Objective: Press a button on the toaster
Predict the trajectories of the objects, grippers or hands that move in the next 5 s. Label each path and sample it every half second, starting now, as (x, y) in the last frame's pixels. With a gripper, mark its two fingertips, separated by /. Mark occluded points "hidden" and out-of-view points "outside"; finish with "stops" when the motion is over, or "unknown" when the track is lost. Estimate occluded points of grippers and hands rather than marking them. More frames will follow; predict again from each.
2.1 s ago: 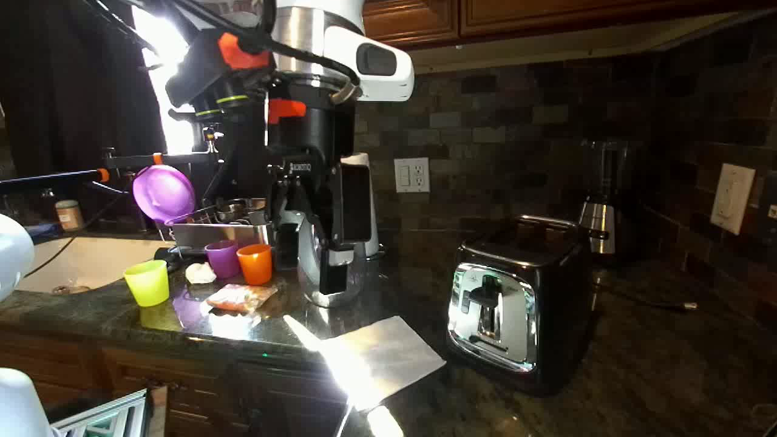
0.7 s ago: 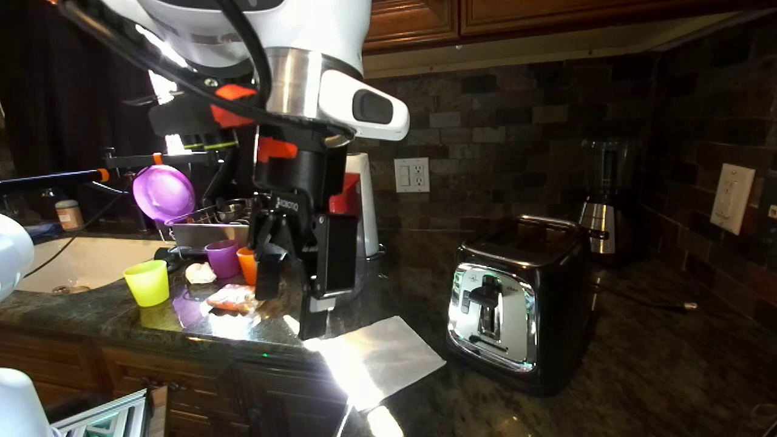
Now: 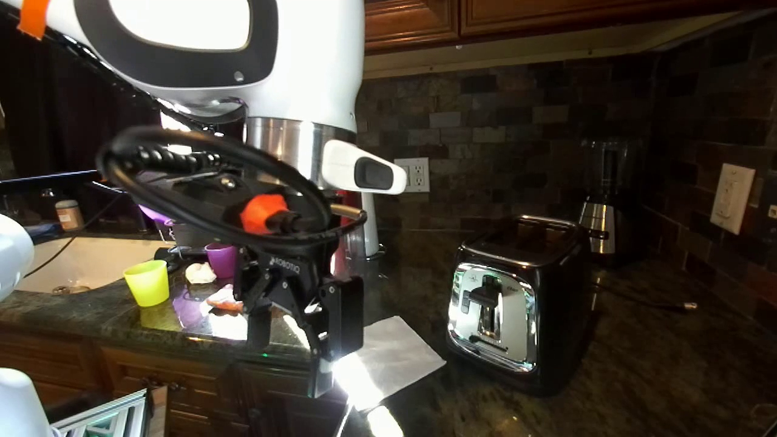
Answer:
gripper: (317, 391)/(259, 350) (382, 372)/(309, 351) (402, 364)/(333, 339) (421, 373)/(361, 336) (445, 375)/(386, 337) (455, 361)/(393, 331) (448, 348)/(411, 331) (433, 331)/(431, 330) (428, 328)/(428, 328) (438, 325)/(438, 324) (439, 321)/(439, 321)

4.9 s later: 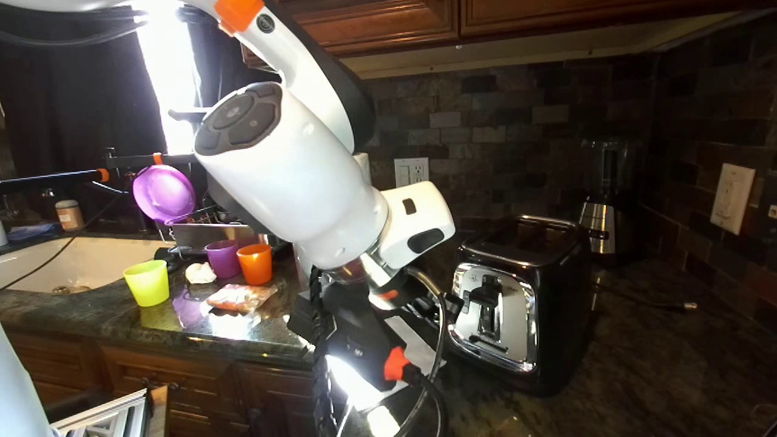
gripper: (439, 322)/(439, 321) (438, 311)/(438, 311) (440, 307)/(439, 307) (445, 302)/(444, 301) (445, 302)/(444, 302) (449, 296)/(449, 296) (453, 303)/(452, 303) (458, 304)/(457, 304) (462, 305)/(461, 305) (462, 314)/(461, 313) (462, 313)/(462, 313)

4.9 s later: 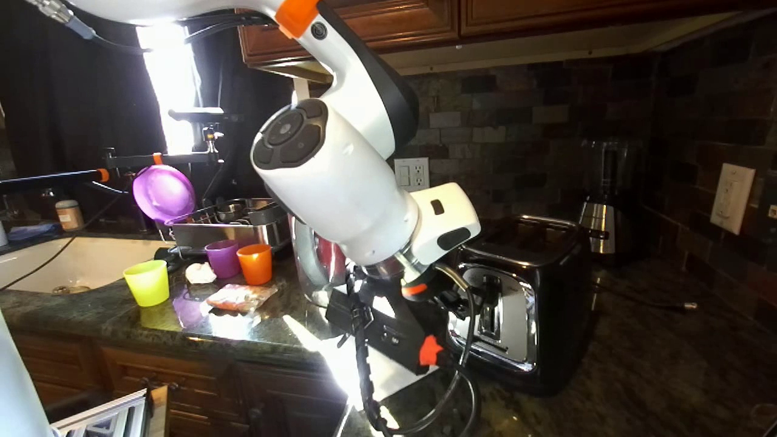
gripper: (462, 313)/(462, 313) (462, 313)/(461, 312) (462, 312)/(461, 312) (462, 312)/(461, 312) (460, 317)/(459, 317) (459, 319)/(458, 319) (459, 305)/(459, 305) (454, 297)/(453, 297) (458, 296)/(429, 289) (452, 290)/(404, 276) (425, 297)/(386, 280)

